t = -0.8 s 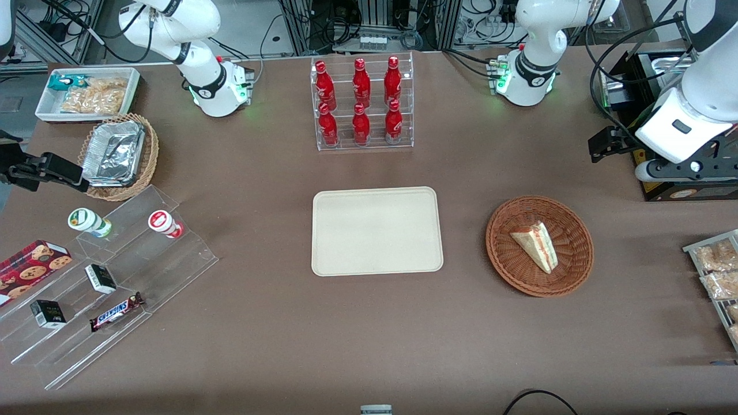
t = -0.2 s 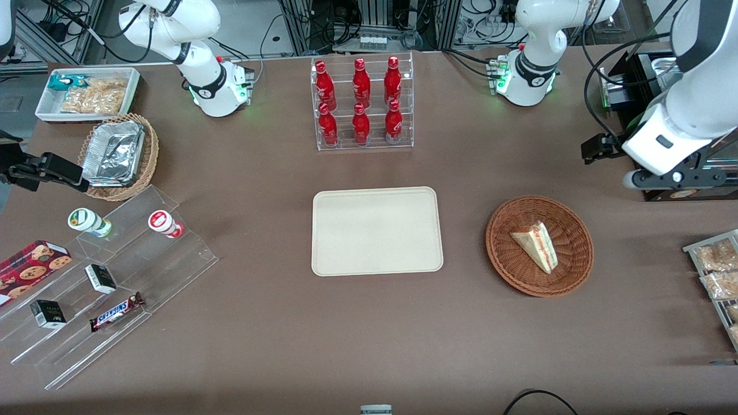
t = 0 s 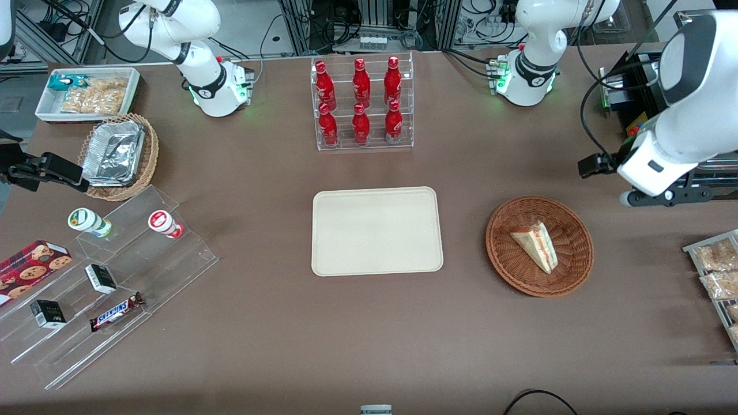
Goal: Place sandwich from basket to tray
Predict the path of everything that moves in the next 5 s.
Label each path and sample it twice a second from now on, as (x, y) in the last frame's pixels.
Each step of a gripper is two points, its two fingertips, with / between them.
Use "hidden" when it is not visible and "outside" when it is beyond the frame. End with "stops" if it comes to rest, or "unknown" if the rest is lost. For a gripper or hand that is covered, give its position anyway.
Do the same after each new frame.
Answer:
triangular sandwich: (536, 247) (536, 247) (536, 247) (536, 247) (536, 247) (536, 247) (536, 247) (536, 247) (519, 247) (480, 246) (439, 246)
gripper: (585, 175)/(628, 171) (562, 209)/(596, 200) (543, 226)/(570, 209) (533, 233)/(557, 214) (536, 240)/(560, 220) (529, 242)/(553, 221) (524, 244)/(547, 223) (525, 241)/(539, 228) (535, 242)/(539, 239) (490, 231)/(496, 229) (430, 218)/(435, 218)

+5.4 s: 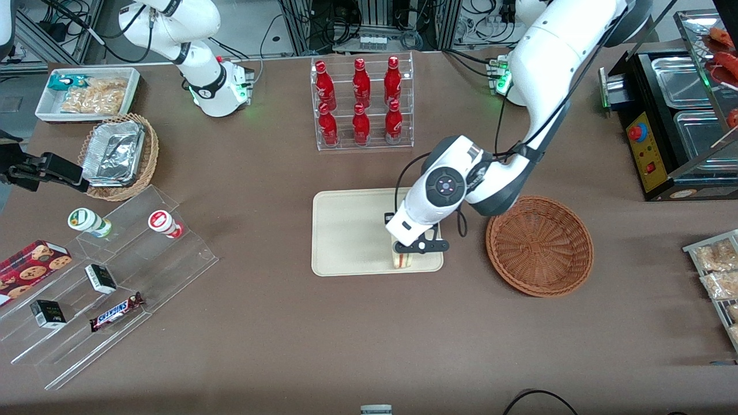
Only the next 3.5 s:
triangular sandwich: (401, 246) (386, 242) (379, 242) stops
gripper: (401, 225)/(406, 225) (377, 219)/(382, 219) (374, 223)/(383, 222) (363, 229)/(392, 226) (383, 248)/(416, 241) (468, 229)/(506, 218) (578, 169)/(624, 164) (592, 137)/(641, 133)

